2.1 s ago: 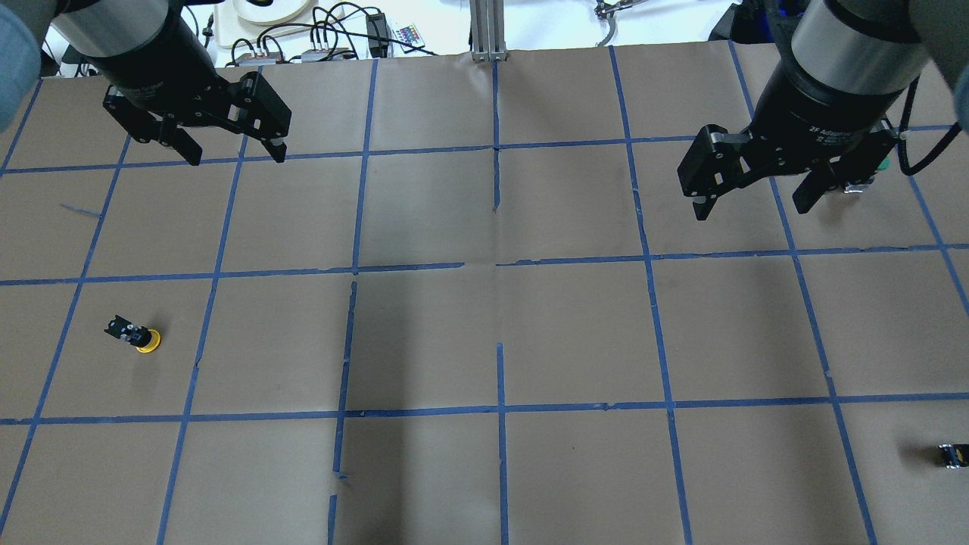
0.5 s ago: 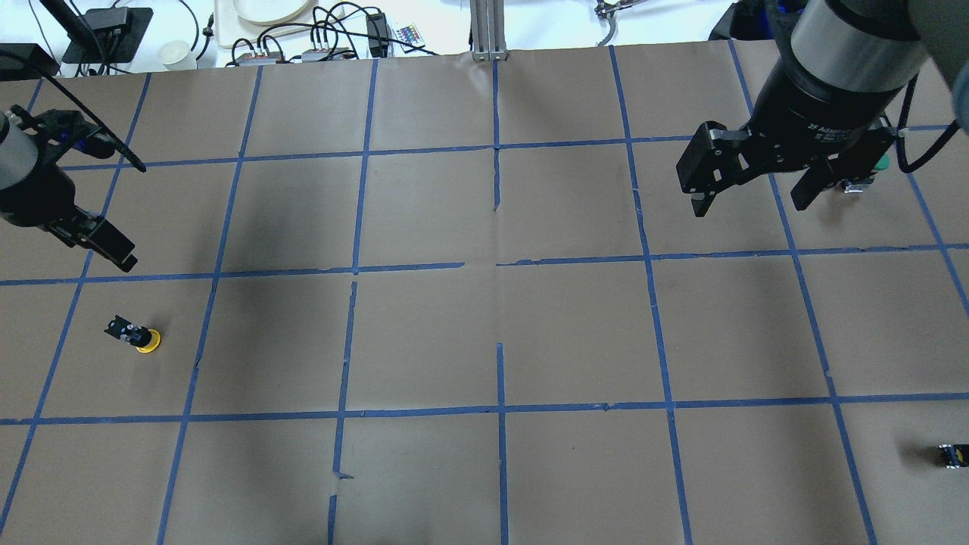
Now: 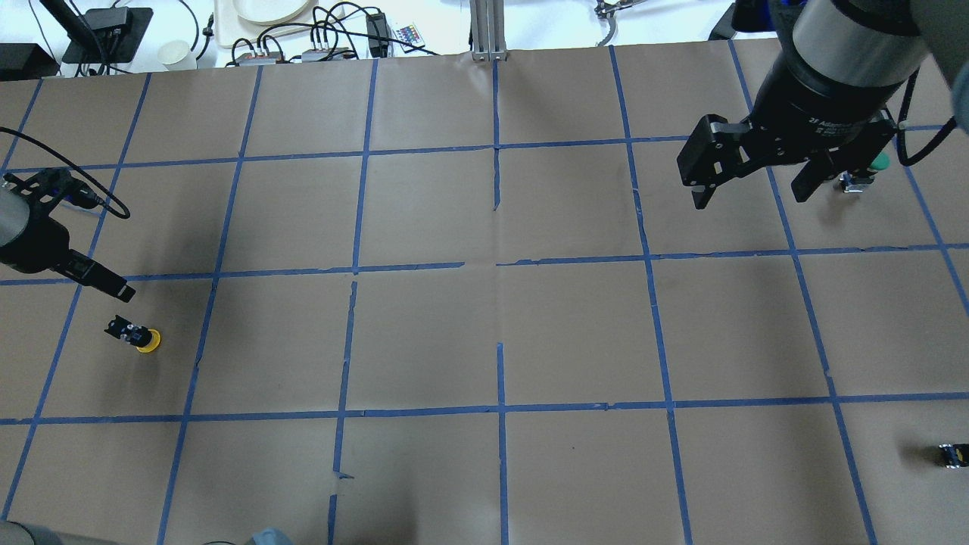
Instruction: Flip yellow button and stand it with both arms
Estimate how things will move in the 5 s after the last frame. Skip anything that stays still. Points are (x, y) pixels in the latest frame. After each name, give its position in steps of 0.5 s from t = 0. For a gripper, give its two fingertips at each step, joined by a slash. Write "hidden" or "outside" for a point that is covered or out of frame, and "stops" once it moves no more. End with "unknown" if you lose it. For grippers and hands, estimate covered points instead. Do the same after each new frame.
yellow push button: (133, 335) (133, 335) (133, 335) (133, 334) (136, 330) (155, 307) (248, 260) (357, 216) (455, 164) (506, 115) (512, 87)
robot's left gripper: (87, 277)/(129, 295) (103, 310)/(143, 328) (101, 317)/(139, 338) (105, 326)/(140, 342) (112, 327)/(130, 335) (130, 303)/(148, 309) (217, 259)/(230, 259) (342, 221)/(349, 211) (449, 172)/(452, 153) (490, 127)/(491, 104) (493, 108)/(494, 79)
robot's right gripper: (703, 202)/(796, 195) (704, 202)/(796, 195) (704, 202)/(796, 195) (705, 203)/(797, 196) (707, 203)/(801, 195) (707, 206)/(801, 199) (689, 226)/(780, 223) (632, 206)/(712, 252) (627, 142)/(676, 228) (605, 102)/(633, 196) (590, 61)/(604, 156)

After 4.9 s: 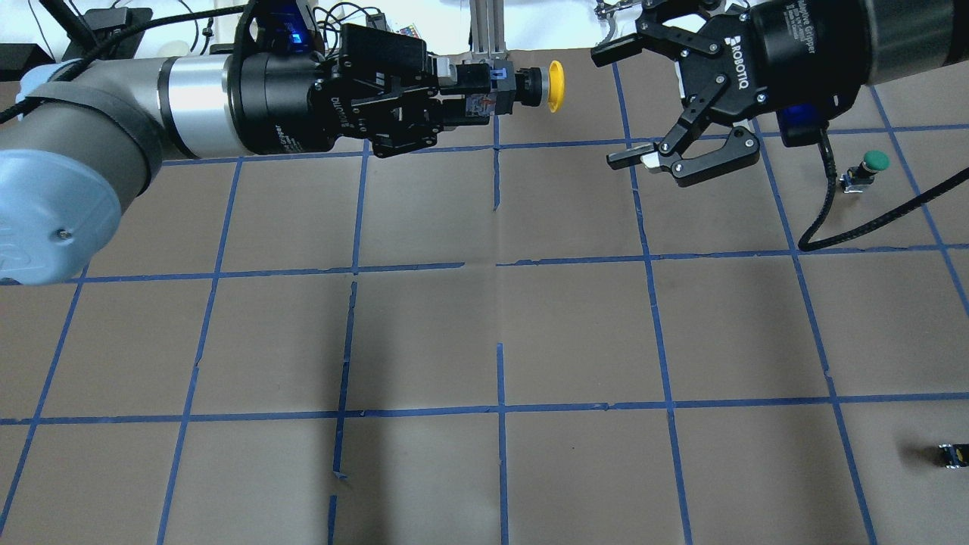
yellow push button: (512, 88) (513, 80) (513, 74) (513, 71) (513, 71) (513, 68) (510, 64) (538, 61) (629, 99) (718, 175) (807, 250)
robot's left gripper: (492, 108)/(494, 80) (494, 103)/(495, 71) (495, 95)/(495, 62) (494, 94)/(495, 60) (494, 94)/(495, 60) (494, 94)/(495, 60) (486, 109)/(485, 39) (473, 104)/(474, 11) (440, 143)/(468, 73) (335, 186)/(393, 159) (216, 172)/(292, 176)
robot's right gripper: (591, 67)/(607, 162) (579, 43)/(588, 138) (561, 53)/(570, 146) (550, 37)/(557, 132) (545, 47)/(549, 128) (534, 53)/(535, 95) (535, 48)/(536, 90) (561, 40)/(562, 83) (652, 79)/(659, 120) (747, 188)/(775, 214) (814, 246)/(846, 255)

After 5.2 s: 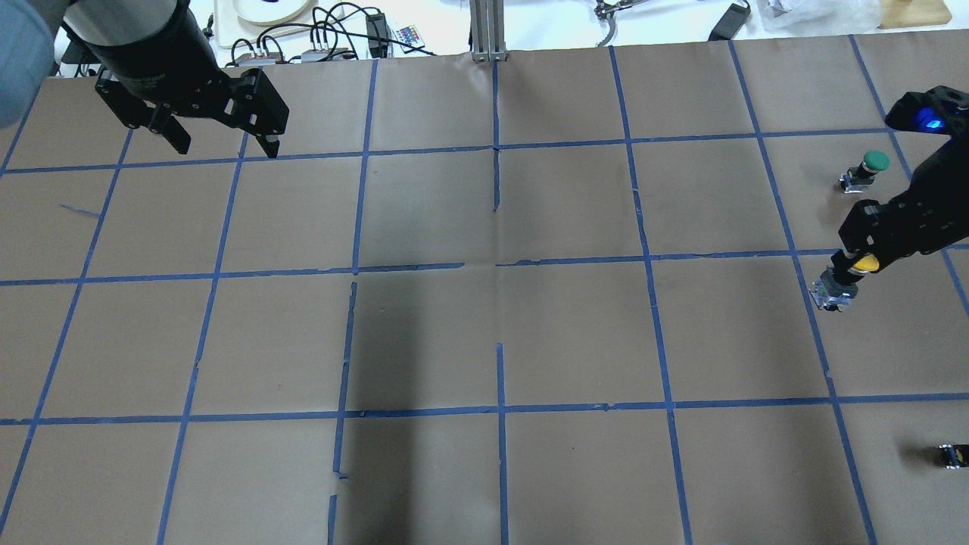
yellow push button: (843, 282) (878, 283) (909, 281) (919, 287) (920, 294) (916, 298) (912, 303) stops
robot's left gripper: (192, 150)/(273, 153) (221, 156)/(299, 148) (221, 183)/(299, 178) (224, 184)/(301, 178) (225, 183)/(302, 178) (226, 182)/(302, 177) (225, 177)/(302, 172) stops
robot's right gripper: (841, 262)/(871, 263) (886, 274)/(909, 262) (921, 277)/(934, 258) (943, 283)/(952, 263) (940, 296)/(941, 274) (939, 303)/(937, 280) (932, 306)/(928, 283) (926, 306)/(922, 279) (938, 303)/(933, 261) (927, 269)/(948, 224) (881, 231)/(933, 198)

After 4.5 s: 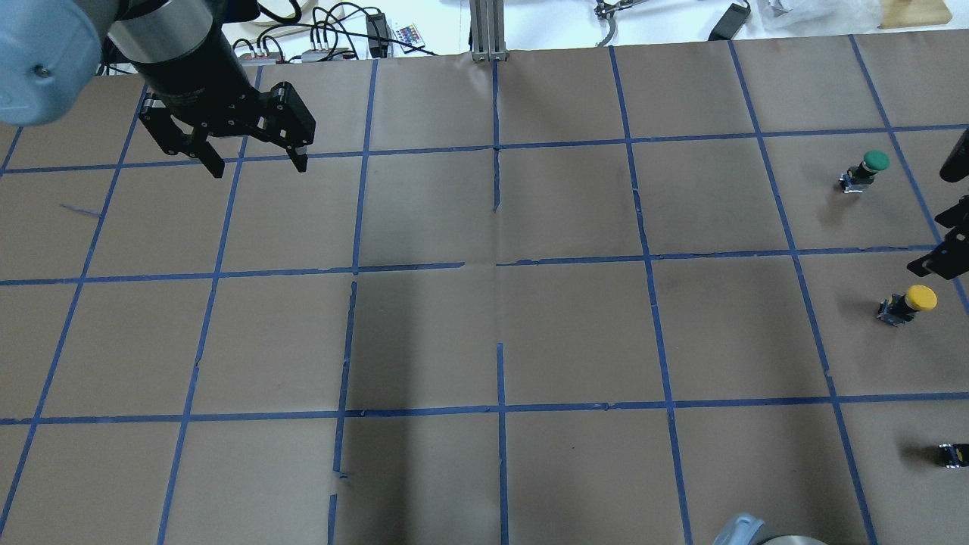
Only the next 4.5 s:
robot's right gripper: (924, 267)/(948, 223) (879, 228)/(933, 196) (825, 185)/(899, 188) (819, 158)/(896, 175) (794, 156)/(871, 174) (759, 150)/(838, 167) (716, 160)/(796, 174) (680, 185)/(763, 202) (708, 218)/(801, 232) (711, 217)/(803, 219)

